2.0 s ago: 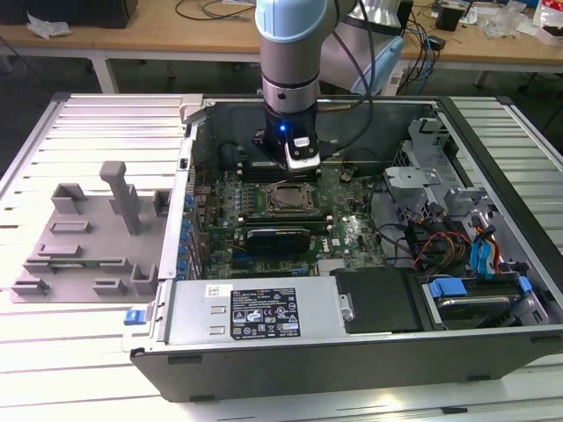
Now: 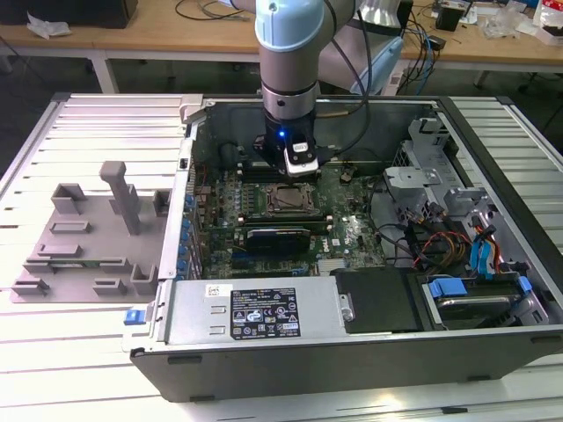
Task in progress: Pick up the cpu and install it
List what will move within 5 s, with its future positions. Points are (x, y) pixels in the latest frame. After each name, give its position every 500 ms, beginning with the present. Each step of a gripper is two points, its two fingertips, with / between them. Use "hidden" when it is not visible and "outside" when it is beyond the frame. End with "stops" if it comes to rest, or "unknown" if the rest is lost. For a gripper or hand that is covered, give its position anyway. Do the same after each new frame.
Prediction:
gripper: (291, 184)/(290, 184) (291, 183)/(291, 183) (291, 179)/(291, 179) (292, 171)/(292, 171) (293, 166)/(292, 166) (293, 170)/(293, 170) (294, 178)/(294, 178) (294, 180)/(294, 180) (294, 180)/(294, 179) (293, 184)/(293, 184) (290, 191)/(290, 191)

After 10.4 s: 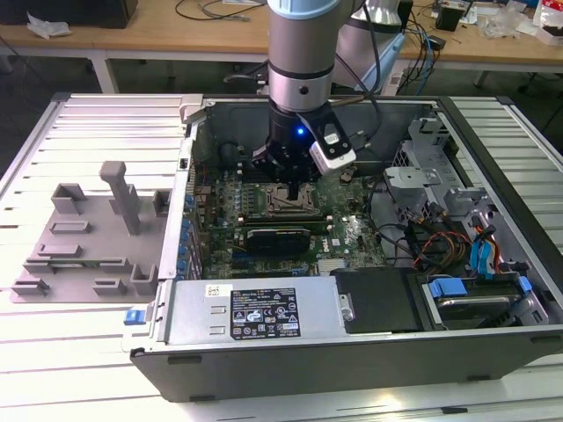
gripper: (293, 199)/(293, 199) (290, 199)/(290, 199) (289, 201)/(289, 201) (286, 203)/(286, 203) (285, 205)/(285, 205) (282, 205)/(282, 205) (280, 206)/(280, 206) (280, 209)/(279, 209) (280, 212)/(279, 212) stops

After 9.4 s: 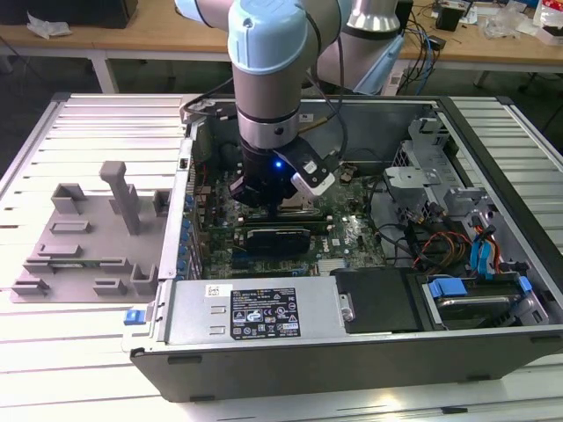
gripper: (271, 215)/(271, 215) (266, 213)/(266, 213) (266, 212)/(266, 212) (266, 203)/(266, 203) (268, 188)/(267, 188) (277, 190)/(277, 190) (279, 194)/(279, 194) (282, 200)/(281, 200) (283, 201)/(283, 201) (282, 206)/(282, 206) (280, 210)/(279, 210)

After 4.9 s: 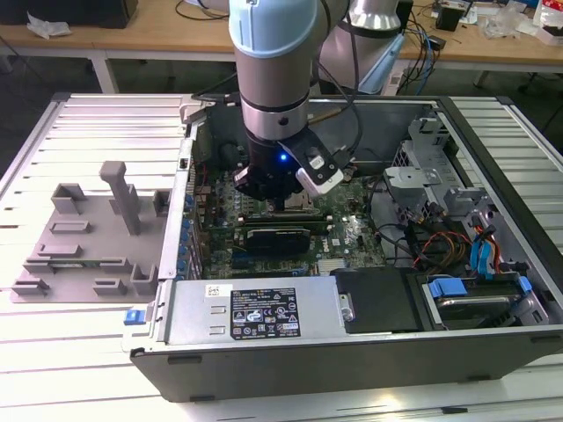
gripper: (280, 209)/(280, 209) (278, 210)/(278, 210) (272, 211)/(272, 211) (270, 215)/(269, 215) (266, 215)/(266, 215) (266, 217)/(265, 217) (265, 214)/(265, 214) (264, 213)/(263, 214) (264, 213)/(263, 213) (265, 209)/(264, 209) (278, 203)/(278, 203)

